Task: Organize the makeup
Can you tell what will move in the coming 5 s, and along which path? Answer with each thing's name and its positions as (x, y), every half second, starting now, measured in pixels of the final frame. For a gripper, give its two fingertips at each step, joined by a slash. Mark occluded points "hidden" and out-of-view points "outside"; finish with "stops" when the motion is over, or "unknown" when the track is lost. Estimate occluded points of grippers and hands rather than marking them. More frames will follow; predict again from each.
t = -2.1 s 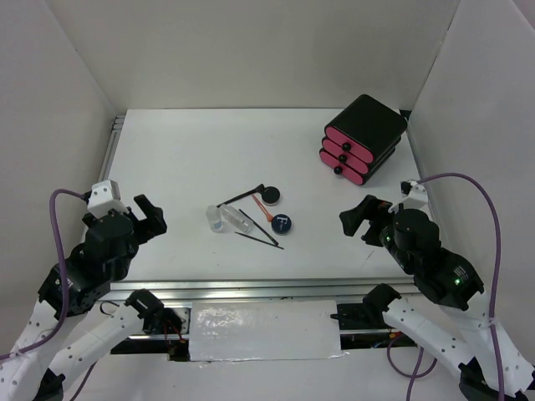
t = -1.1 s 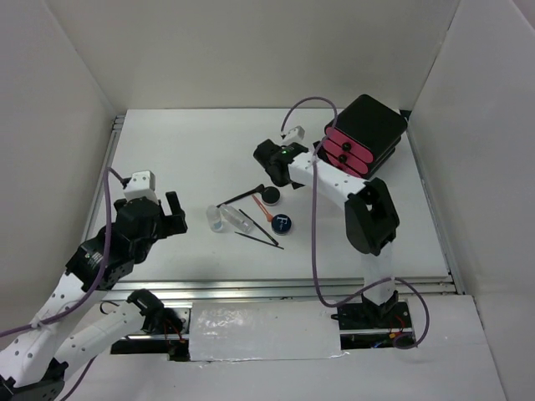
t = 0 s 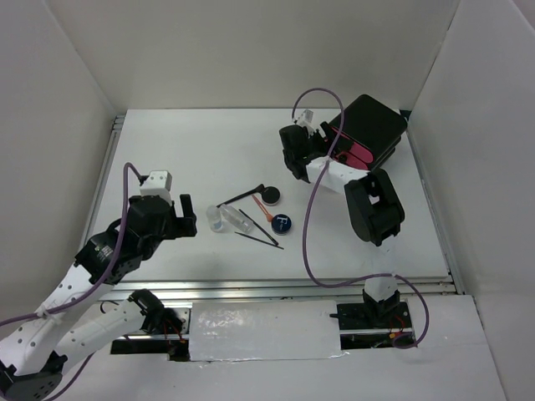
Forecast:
pink drawer with black knob: (364, 130) (364, 130) (364, 130) (364, 130) (362, 131) (354, 138) (347, 143) stops
robot's left gripper: (162, 216)/(194, 216) (162, 216)/(194, 216) (162, 216)/(194, 216) (163, 217)/(194, 217) (163, 217)/(194, 217) (163, 217)/(194, 217) (163, 217)/(194, 217) (163, 217)/(195, 217) (148, 220)/(180, 215) stops
robot's right gripper: (340, 150)/(353, 141) (343, 149)/(354, 140) (340, 153)/(351, 146) (344, 151)/(354, 145) (346, 148)/(351, 145) (333, 157)/(338, 155) (321, 169)/(334, 163) (286, 169)/(312, 162) (256, 216)/(270, 209) (249, 246)/(258, 237) (249, 249)/(257, 240)

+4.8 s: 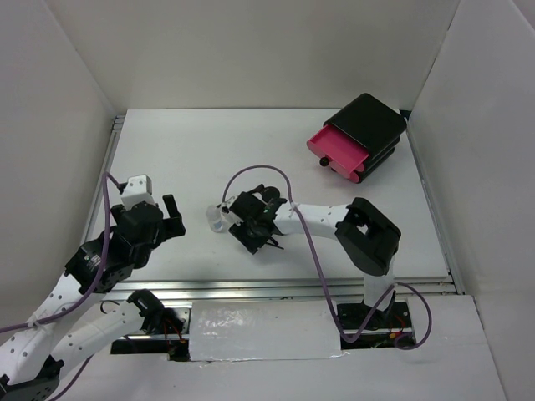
thin black liner brush: (259, 241) (259, 241) (259, 241) (259, 242) (254, 250) (271, 209) (327, 135) (340, 138) (341, 150) (340, 153) (335, 156)
robot's right gripper: (250, 250)/(258, 241) (248, 248)/(255, 239) (243, 240)/(251, 231) (247, 240)/(250, 237) (247, 247)/(247, 247) (248, 215)/(248, 215) (339, 109)/(339, 109) (342, 117)/(342, 117) (341, 139)/(341, 139) (340, 144)/(340, 144) (334, 148)/(344, 147)

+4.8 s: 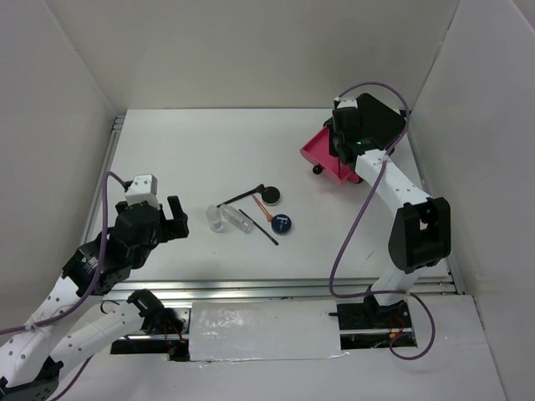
thin black liner brush: (338, 155) (330, 158) (325, 160) stops
small orange brush: (262, 208) (262, 208) (262, 208) (262, 208) (262, 209) (260, 209) (285, 188) (333, 152) (330, 162) stops
robot's right gripper: (338, 146)/(340, 146) (328, 149)/(340, 148) (252, 179)/(264, 173) (253, 206)/(264, 201) (256, 215)/(266, 210) (261, 216)/(261, 215) (264, 190)/(264, 190) (335, 150)/(336, 150) (316, 155)/(339, 152) (258, 228)/(265, 221) (258, 238)/(264, 231)

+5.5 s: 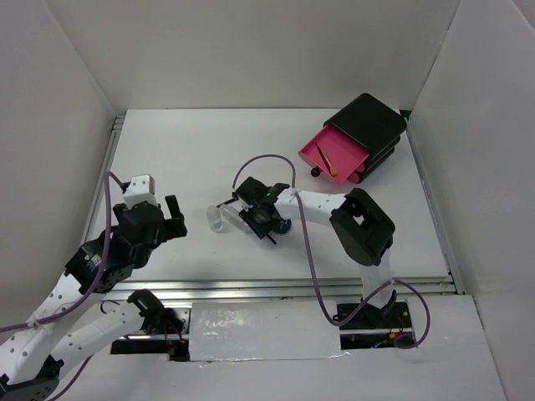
slim black eyeshadow brush: (257, 226) (258, 226) (258, 195) (311, 164) (343, 151) hidden hidden (332, 159) stops
robot's right gripper: (261, 235)/(268, 229) (264, 233)/(264, 233) (265, 207)/(265, 207) (339, 160)/(339, 160) (344, 157)/(344, 157) (336, 158)/(345, 157) (298, 160)/(312, 157) (240, 180)/(266, 181) (238, 190)/(258, 201) (239, 194)/(251, 201) (244, 192)/(249, 196)

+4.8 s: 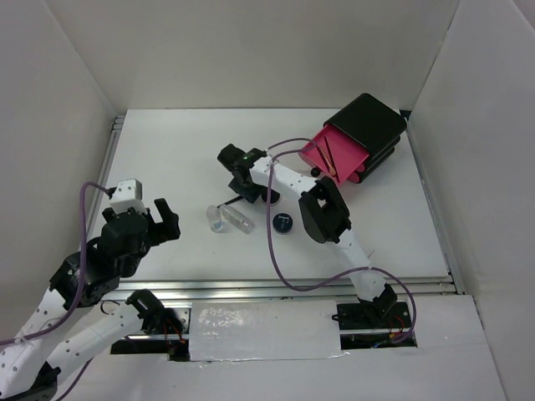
large black powder brush: (242, 195) (241, 194) (240, 191) (250, 147) (323, 127) (328, 142) (328, 150) (330, 154) stops
robot's right gripper: (240, 192)/(251, 200) (245, 193)/(249, 196) (241, 192)/(241, 192) (251, 149)/(251, 149) (321, 106)/(321, 106) (343, 128)/(343, 128) (333, 137)/(340, 136) (306, 145)/(320, 142) (293, 183)/(305, 173) (305, 176)/(314, 167) (310, 172)/(316, 165)

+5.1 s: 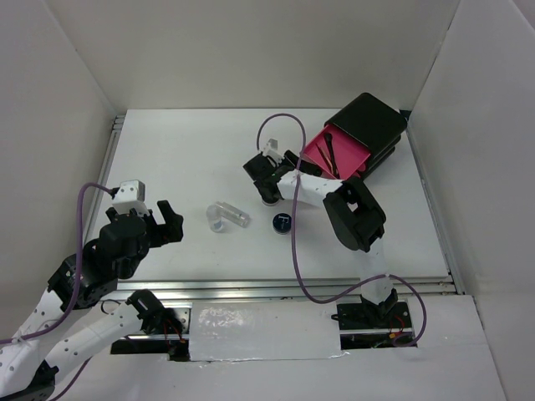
pink drawer with black knob: (339, 151) (341, 150) (344, 147) (352, 140) (362, 132) (366, 128) stops
thin black liner brush: (325, 160) (326, 158) (329, 155) (334, 151) hidden hidden hidden hidden hidden hidden hidden
small orange brush: (329, 161) (331, 161) (333, 158) (341, 150) (349, 142) hidden hidden hidden hidden hidden hidden
slim black eyeshadow brush: (334, 158) (335, 157) (338, 154) (342, 150) hidden hidden hidden hidden hidden hidden hidden
large black powder brush: (332, 154) (333, 153) (337, 150) (341, 146) hidden hidden hidden hidden hidden hidden hidden
robot's right gripper: (311, 173)/(318, 166) (318, 172)/(322, 168) (319, 166)/(324, 162) (335, 155)/(340, 151) (341, 146)/(346, 143) (346, 144)/(353, 138) (335, 150)/(347, 143) (332, 163)/(342, 156) (337, 163)/(346, 157) (338, 159)/(347, 153) (343, 155)/(350, 150)

